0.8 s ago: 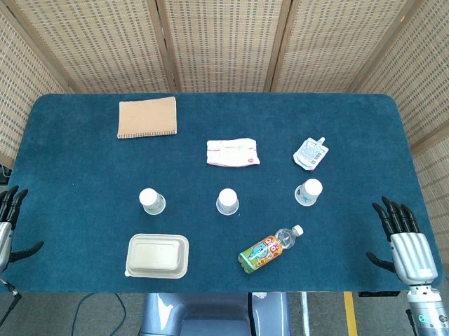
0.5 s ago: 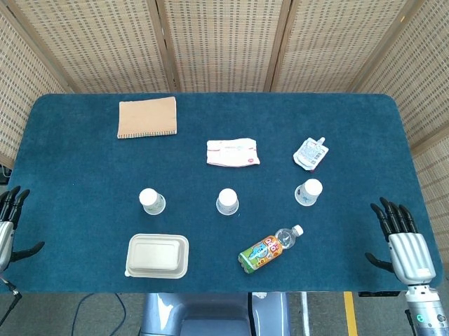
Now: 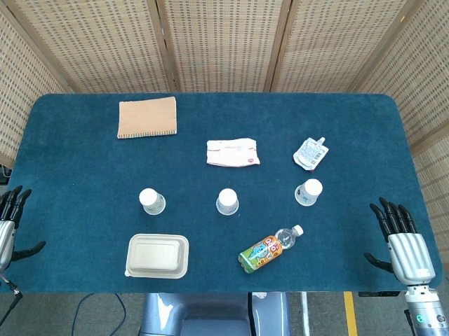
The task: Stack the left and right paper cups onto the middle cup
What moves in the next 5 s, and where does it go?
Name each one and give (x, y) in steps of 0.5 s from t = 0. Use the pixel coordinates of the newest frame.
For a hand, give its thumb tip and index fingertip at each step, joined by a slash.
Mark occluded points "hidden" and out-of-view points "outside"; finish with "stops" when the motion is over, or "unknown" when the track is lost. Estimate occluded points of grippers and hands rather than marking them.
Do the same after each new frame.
white paper cup: (152, 201) (152, 201) (152, 201) (152, 201) (152, 201) (154, 200) (159, 196) (189, 188) (217, 190) (226, 197) (227, 200)
left robot hand: (46, 242)/(31, 190) (51, 242)/(37, 190) (83, 211)/(83, 173) (111, 210)/(115, 175) (136, 209)/(144, 177) (144, 208)/(150, 180) (154, 205)/(159, 179) (182, 198)/(189, 170) (209, 200)/(219, 173) (217, 204)/(231, 169) (192, 201)/(205, 158)
right robot hand: (364, 253)/(370, 204) (363, 254)/(369, 205) (368, 253)/(375, 203) (369, 251)/(379, 201) (370, 249)/(382, 199) (372, 248)/(384, 198) (373, 247)/(386, 196) (377, 245)/(393, 194) (384, 241)/(402, 192) (387, 240)/(407, 191) (385, 241)/(404, 192)

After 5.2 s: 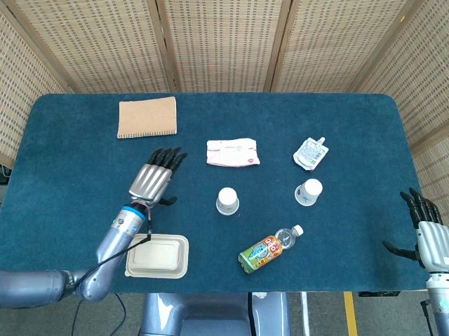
white paper cup: (308, 192) (308, 192) (308, 192) (308, 192) (308, 192) (307, 192) (294, 191) (266, 194) (244, 197) (233, 196) (227, 199)
left robot hand: (176, 197)/(187, 154) (105, 218)/(104, 172) (73, 227)/(65, 180) (71, 228)/(63, 181) (73, 227)/(65, 180) stops
right robot hand: (383, 242)/(401, 192) (365, 234)/(373, 189) (336, 220)/(335, 180) (318, 206)/(311, 173) (319, 202)/(312, 172) (316, 202)/(312, 173) (301, 200)/(299, 174) (274, 204)/(269, 178) (252, 206)/(245, 180) (247, 205)/(236, 173) (268, 212)/(255, 168)

